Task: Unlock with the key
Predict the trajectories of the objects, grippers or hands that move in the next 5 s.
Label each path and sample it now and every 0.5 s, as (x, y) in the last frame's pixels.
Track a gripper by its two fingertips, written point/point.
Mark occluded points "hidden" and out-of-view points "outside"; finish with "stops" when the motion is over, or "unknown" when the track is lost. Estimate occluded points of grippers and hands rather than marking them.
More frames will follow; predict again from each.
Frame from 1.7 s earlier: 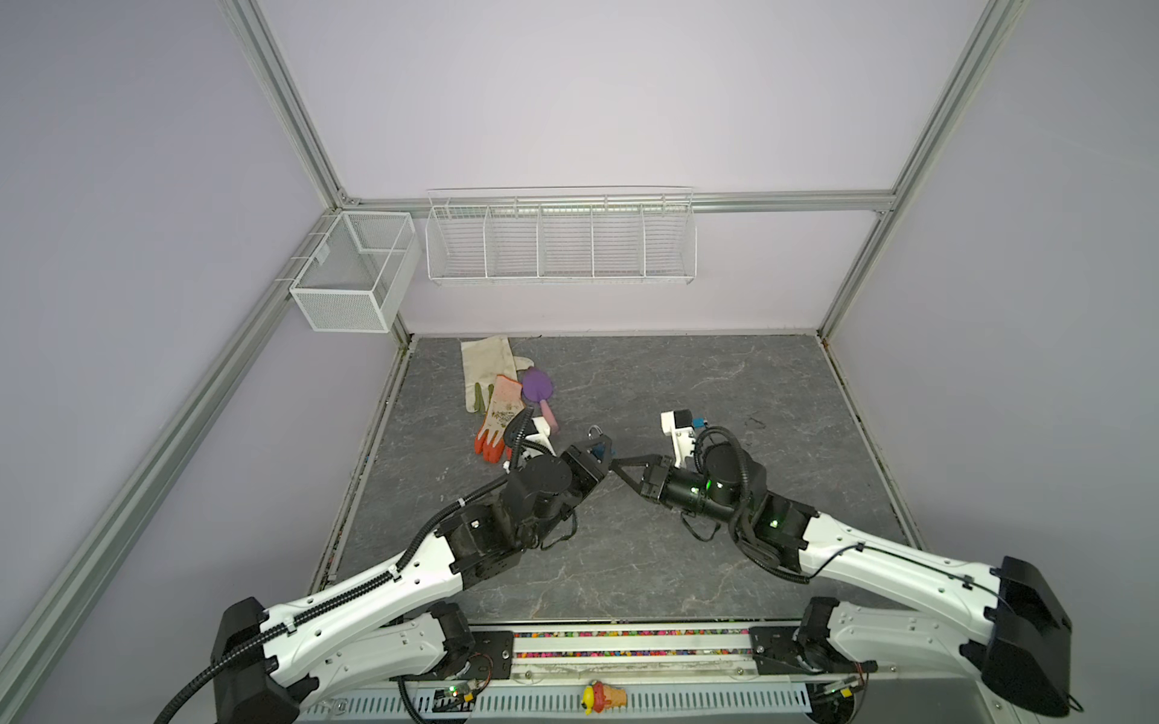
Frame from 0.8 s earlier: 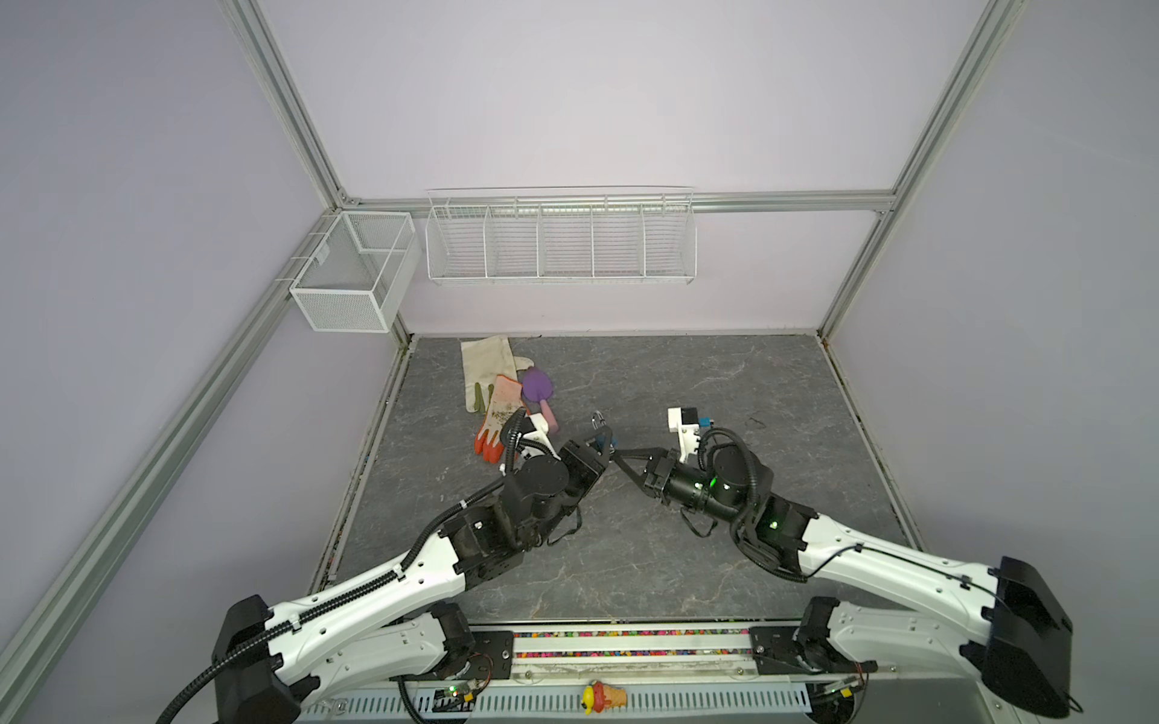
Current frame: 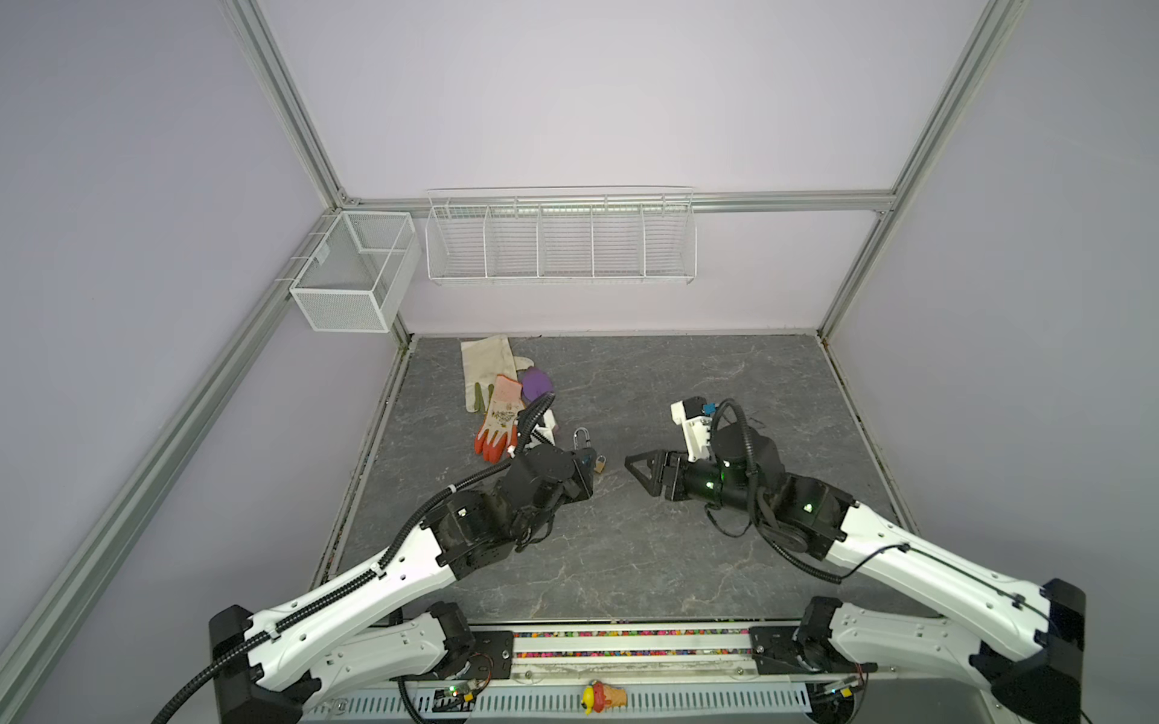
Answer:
blue padlock: (585, 453) (589, 461) (594, 469) (594, 469) (592, 467) (595, 468) (593, 468) (584, 469) (572, 472) hidden hidden
left gripper: (583, 453)/(592, 463) (585, 461)/(596, 470) (587, 469)/(599, 476) (587, 469)/(599, 476) (585, 467)/(598, 474) (587, 469)/(600, 477) (586, 468)/(599, 475) (576, 471)/(589, 477) (563, 479)/(575, 484) (553, 516)/(566, 523) (545, 528)/(559, 533)
right gripper: (625, 458)/(625, 465) (610, 452)/(615, 461) (596, 445)/(605, 456) (601, 442)/(610, 453) (608, 443)/(618, 454) (601, 438)/(611, 449) (601, 436)/(611, 447) (610, 446)/(620, 458) (620, 462)/(632, 474) (623, 486)/(635, 500) (617, 485)/(629, 500)

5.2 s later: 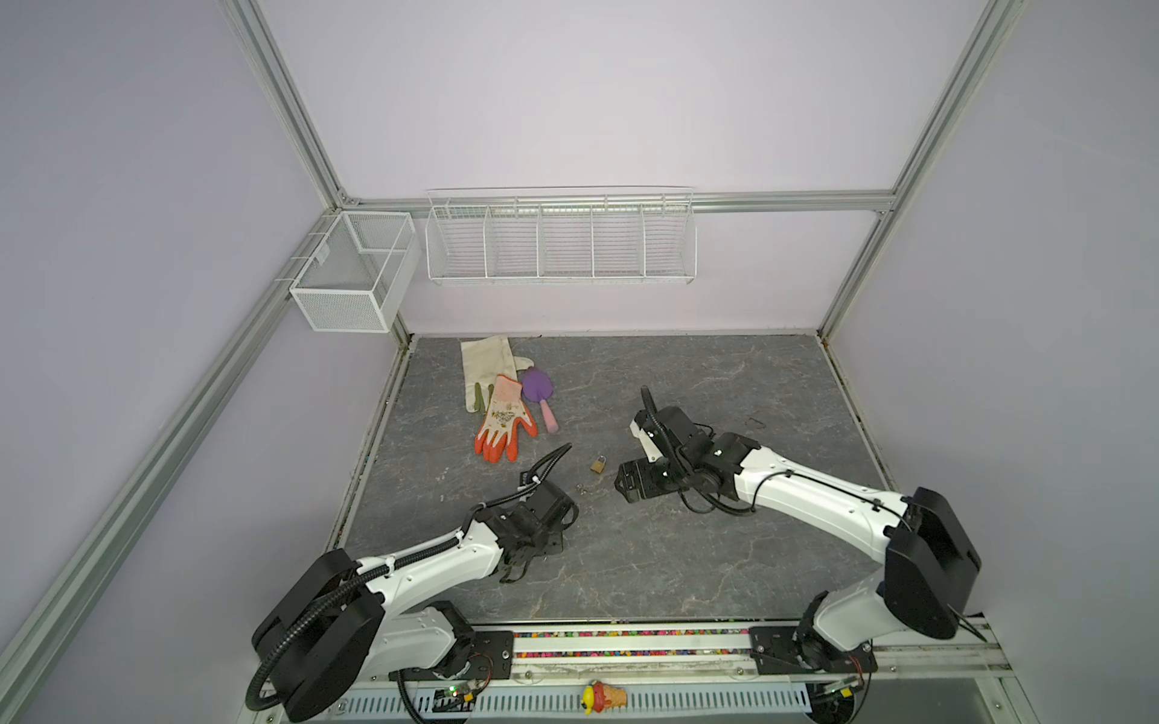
left gripper: (543, 530)/(558, 536) (541, 530)/(558, 536) (517, 497)/(532, 510) (513, 487)/(528, 501) (513, 481)/(527, 496) (527, 472)/(534, 494) (531, 468)/(536, 493) stops
right gripper: (616, 485)/(628, 500) (607, 485)/(614, 501) (578, 477)/(582, 495) (566, 479)/(571, 496) (558, 481)/(565, 498) (578, 496)/(585, 512) (583, 495)/(589, 511) (580, 488)/(587, 502) (579, 485)/(588, 498) (593, 498)/(601, 512) (594, 498)/(601, 513)

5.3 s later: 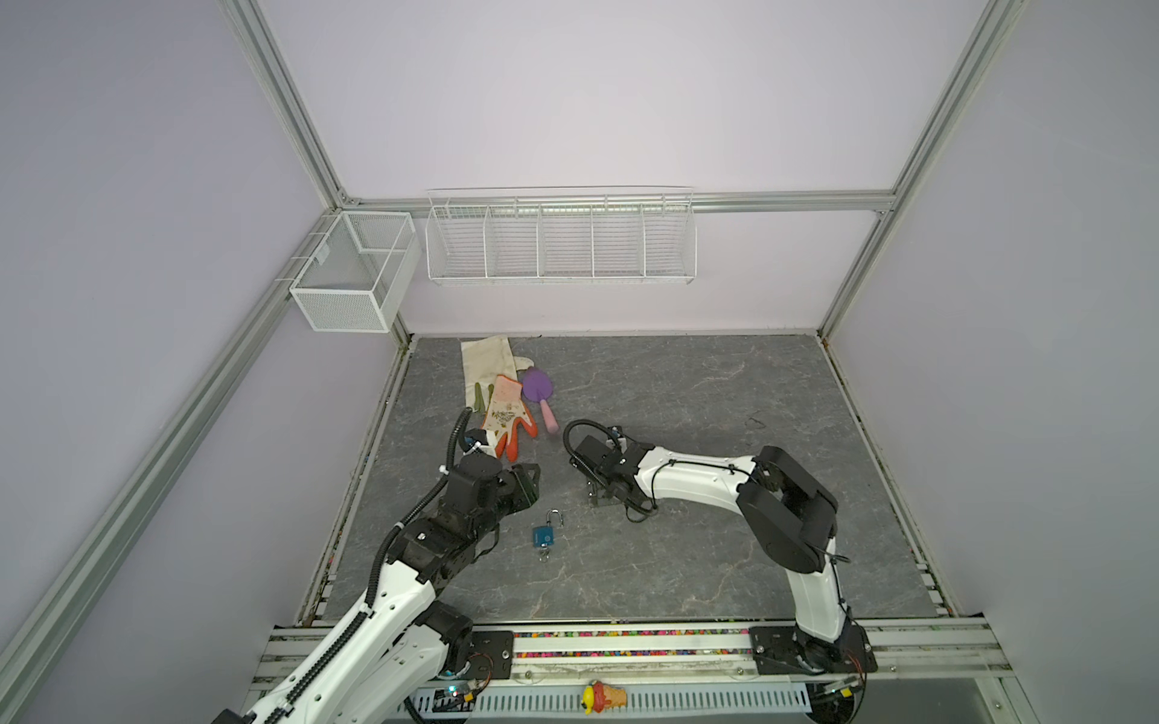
left gripper: (538, 467)/(538, 492) (534, 469)/(535, 493) (537, 472)/(537, 497) (550, 477)/(547, 503) (547, 476)/(546, 501) (550, 473)/(548, 499) (553, 471)/(550, 497) (562, 464)/(557, 488) (591, 457)/(591, 472) (601, 455)/(603, 469) (602, 458)/(604, 471)
right gripper: (589, 491)/(594, 505) (586, 498)/(591, 513) (600, 512)/(608, 528) (614, 523)/(623, 539) (601, 514)/(608, 530) (599, 513)/(606, 530) (602, 512)/(610, 529) (618, 508)/(630, 523) (639, 515)/(654, 530) stops

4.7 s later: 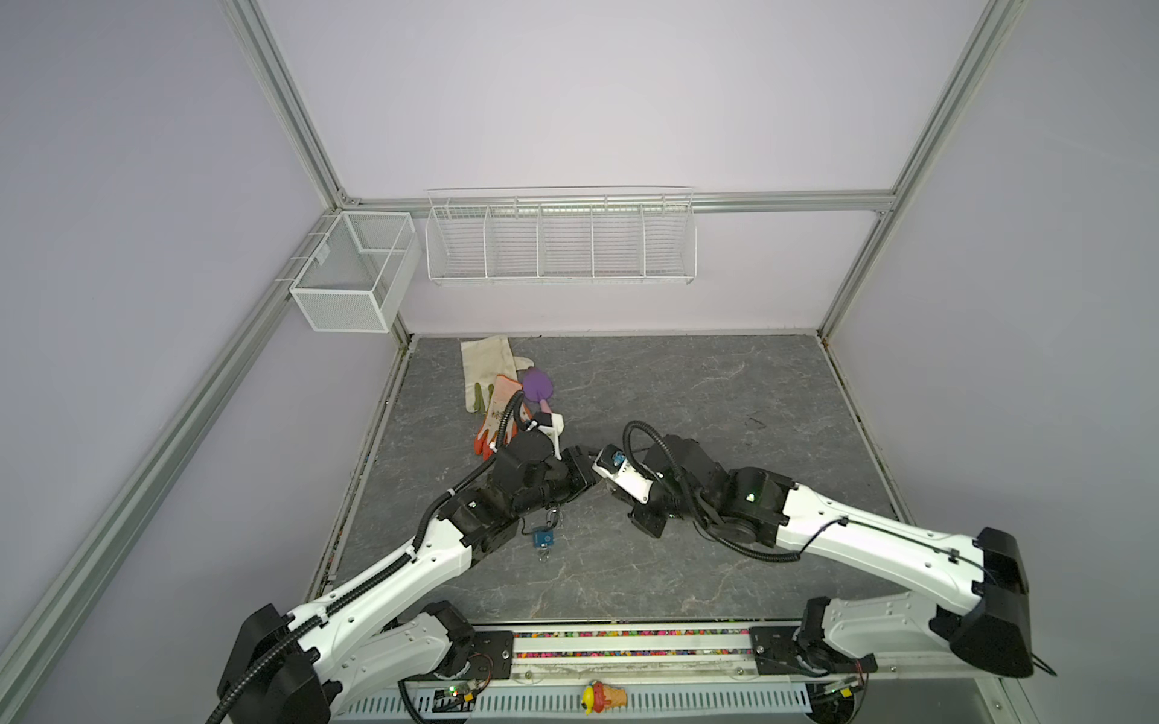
small silver key: hidden hidden hidden hidden hidden hidden hidden hidden hidden (636, 431) (646, 465)
left gripper: (603, 454)/(605, 469) (602, 460)/(603, 472) (601, 462)/(603, 472) (610, 441)/(610, 449) (626, 417)/(626, 425) (635, 411)/(635, 418) (639, 411)/(639, 418) (639, 411)/(639, 418) (639, 416)/(639, 423) (624, 410)/(638, 425) (611, 428)/(616, 441)
right gripper: (636, 521)/(657, 536) (628, 516)/(652, 532) (626, 515)/(651, 530) (635, 484)/(643, 493) (640, 443)/(640, 450) (637, 430)/(637, 437) (632, 429)/(632, 436) (629, 429)/(629, 436) (630, 431)/(630, 438) (634, 432)/(634, 440) (646, 471)/(647, 479)

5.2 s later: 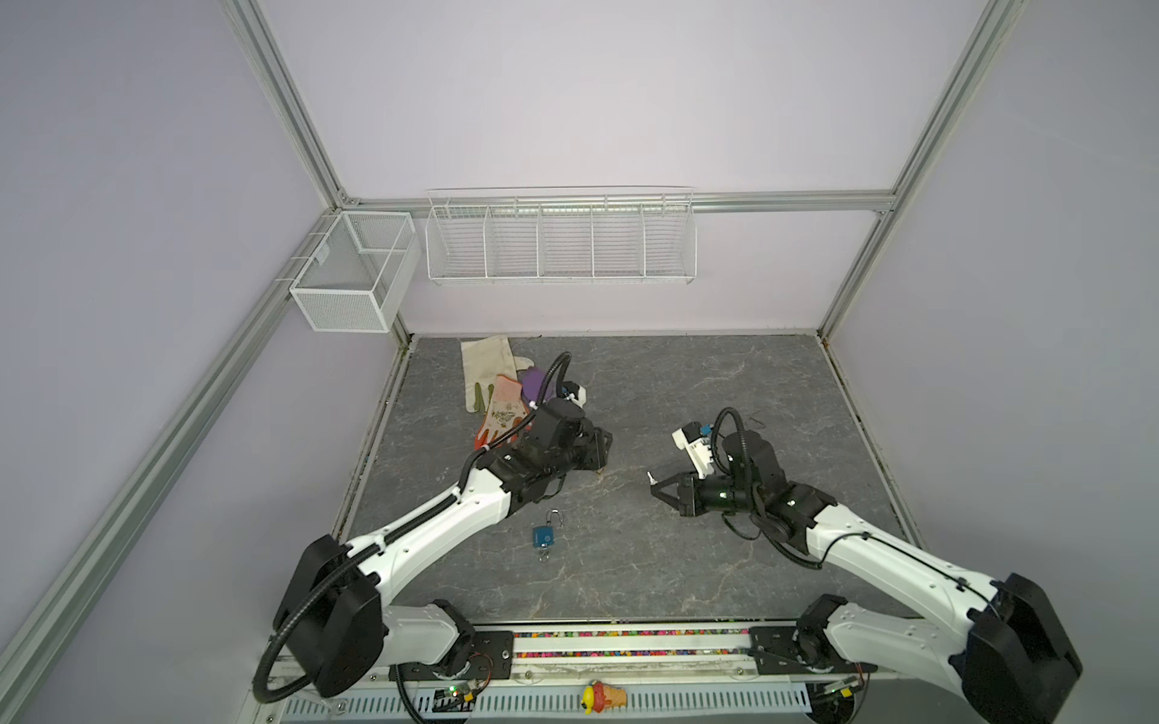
left gripper: (607, 434)/(608, 447) (605, 458)/(615, 463) (606, 471)/(619, 473) (609, 471)/(623, 473) (610, 470)/(625, 472) (610, 472)/(625, 474) (610, 474)/(625, 476) (617, 477)/(629, 480) (625, 481)/(635, 484) stops
right gripper: (650, 485)/(652, 492) (654, 485)/(656, 492) (656, 483)/(656, 490) (656, 481)/(656, 489) (656, 481)/(656, 489) (658, 481)/(658, 489) (659, 481)/(659, 489) (650, 481)/(650, 488) (638, 480)/(638, 488) (627, 480)/(627, 487) (621, 478)/(621, 485)

